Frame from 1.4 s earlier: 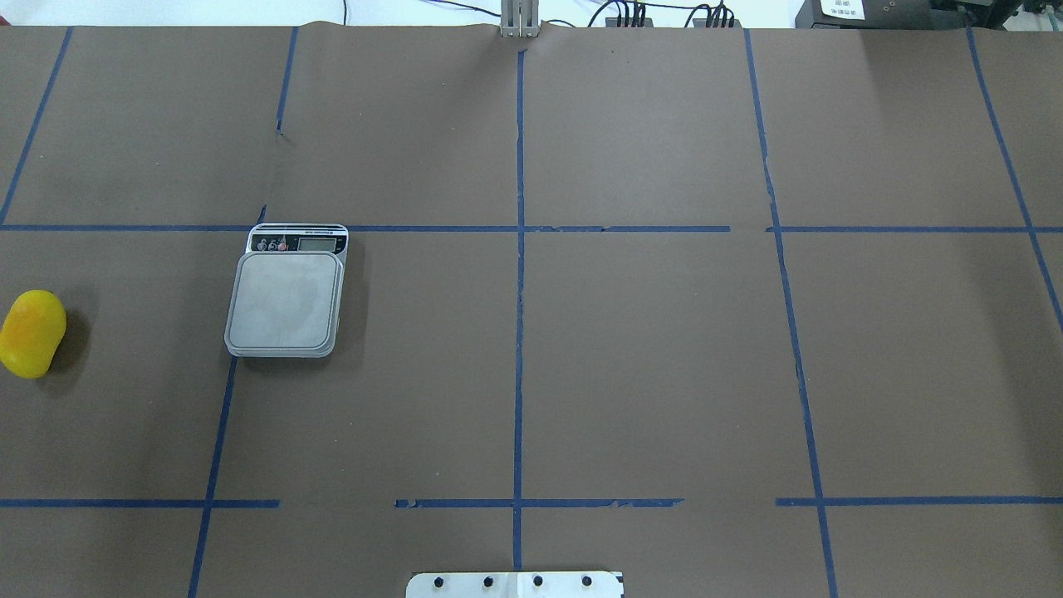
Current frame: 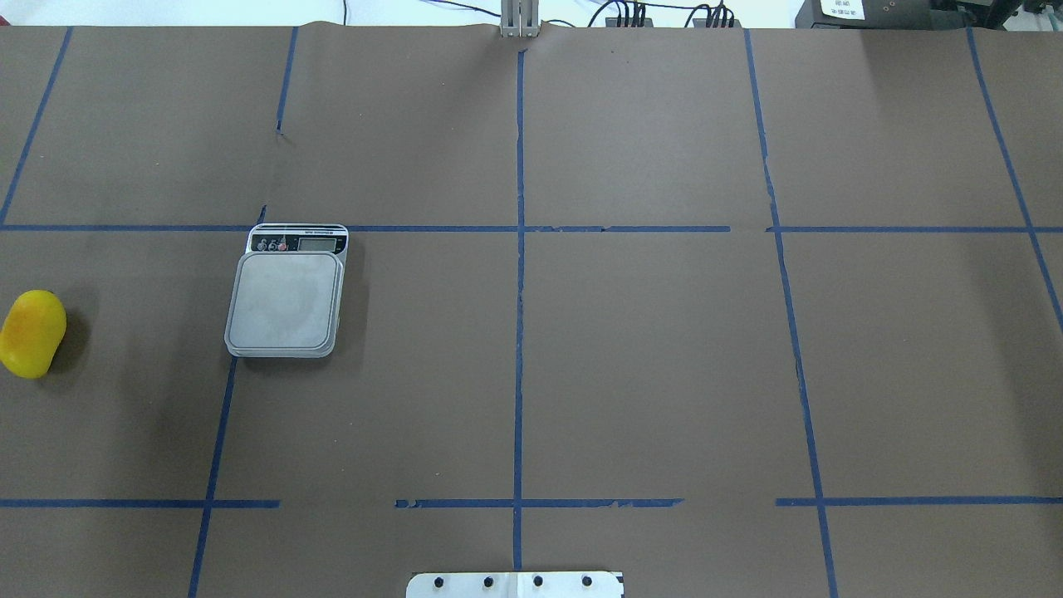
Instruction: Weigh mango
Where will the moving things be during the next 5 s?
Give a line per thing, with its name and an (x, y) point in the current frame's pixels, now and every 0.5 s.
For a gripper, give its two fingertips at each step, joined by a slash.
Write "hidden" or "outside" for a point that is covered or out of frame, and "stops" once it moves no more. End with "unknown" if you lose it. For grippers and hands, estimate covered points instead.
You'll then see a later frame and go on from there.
yellow mango: (32, 334) (32, 334) (31, 334) (29, 334) (34, 328) (69, 273) (179, 228) (251, 255) (268, 269) stops
robot's left gripper: outside/(7, 258) outside/(39, 296) (5, 316)/(61, 319) (16, 329)/(71, 332) (37, 325)/(72, 328) (63, 277)/(103, 278) (173, 219)/(213, 217) (242, 257)/(280, 254) (253, 273)/(298, 272) (203, 225)/(262, 227) (35, 163)/(99, 171)

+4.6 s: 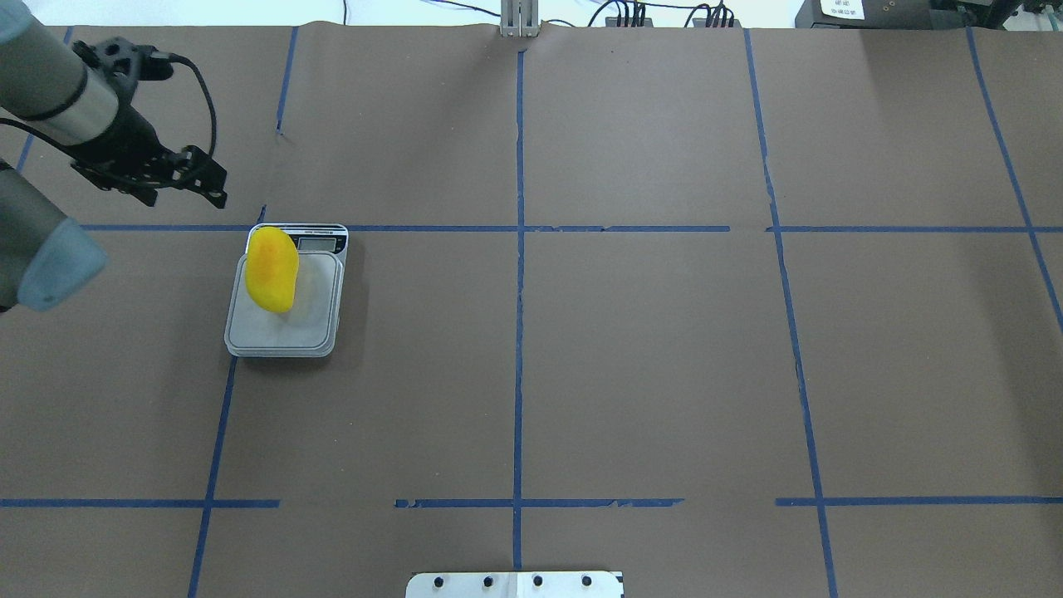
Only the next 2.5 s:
robot's left gripper: (170, 205)/(230, 208) outside/(41, 175) outside outside outside outside

